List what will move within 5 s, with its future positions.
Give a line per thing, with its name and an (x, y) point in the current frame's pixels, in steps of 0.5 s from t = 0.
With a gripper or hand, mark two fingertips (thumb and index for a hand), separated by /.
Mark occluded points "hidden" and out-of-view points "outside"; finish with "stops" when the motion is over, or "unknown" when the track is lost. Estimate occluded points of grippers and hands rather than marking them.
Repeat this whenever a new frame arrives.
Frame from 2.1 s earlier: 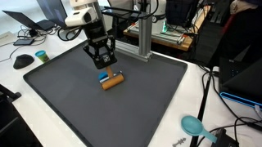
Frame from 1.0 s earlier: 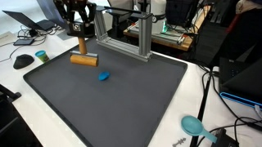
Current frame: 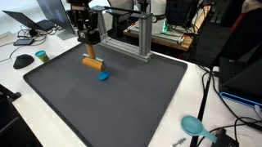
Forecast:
wooden hand roller: (93, 60) (94, 61) (99, 62) (101, 64) (101, 68) (99, 73) (99, 74) (101, 73) stops
gripper: (84, 38)/(91, 40) (87, 38)/(91, 41) (93, 40)/(94, 44) (94, 42)/(96, 46) (95, 48)/(96, 53) (95, 52)/(96, 56) (94, 53)/(95, 57) stops

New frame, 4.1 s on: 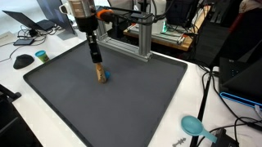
wooden hand roller: (101, 73) (101, 74) (102, 74) (102, 74) (103, 74) (104, 73) (104, 73) (105, 73) (105, 73) (106, 72) (107, 72)

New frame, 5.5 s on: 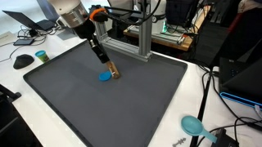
wooden hand roller: (113, 70) (116, 63) (111, 59) (106, 56) (104, 57) (102, 66) (102, 72) (102, 73) stops
human hand: outside outside outside outside outside outside outside outside (252, 1)/(245, 6) (255, 3)/(248, 8) (257, 5)/(250, 12)
gripper: (102, 53)/(104, 58) (104, 46)/(107, 50) (99, 30)/(106, 32) (92, 34)/(101, 35) (94, 39)/(103, 39) (90, 50)/(100, 49) (91, 57)/(100, 56) (92, 58)/(101, 57) stops

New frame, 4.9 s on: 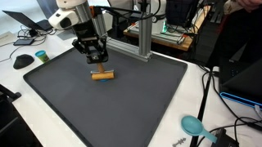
human hand: (257, 5)/(250, 11) (257, 7)/(251, 14) (255, 8)/(250, 17) (249, 7)/(245, 18) (246, 7)/(242, 19) (245, 8)/(242, 20) (245, 8)/(241, 21) (244, 8)/(240, 21) stops

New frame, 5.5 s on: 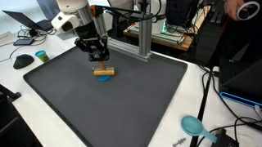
wooden hand roller: (104, 70) (105, 67) (106, 64) (109, 58) (117, 57) (111, 55) (103, 57) (100, 62) (98, 66) (97, 71) (97, 72)
human hand: (243, 7)/(239, 20) (243, 7)/(239, 20) (244, 7)/(239, 20) (246, 2)/(240, 12) outside outside outside outside outside outside outside
gripper: (95, 57)/(103, 56) (95, 56)/(103, 56) (95, 55)/(104, 55) (100, 50)/(107, 49) (106, 47)/(113, 46) (99, 36)/(107, 37) (93, 35)/(98, 37) (95, 36)/(96, 41) (95, 38)/(96, 43) (91, 49)/(91, 54) (91, 52)/(91, 57)

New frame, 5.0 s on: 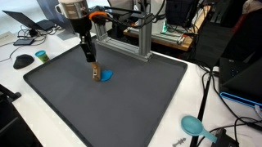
wooden hand roller: (97, 72) (95, 71) (96, 71) (98, 72) (99, 73) (99, 73) (100, 73) (100, 73) (101, 73) (101, 73) (103, 72)

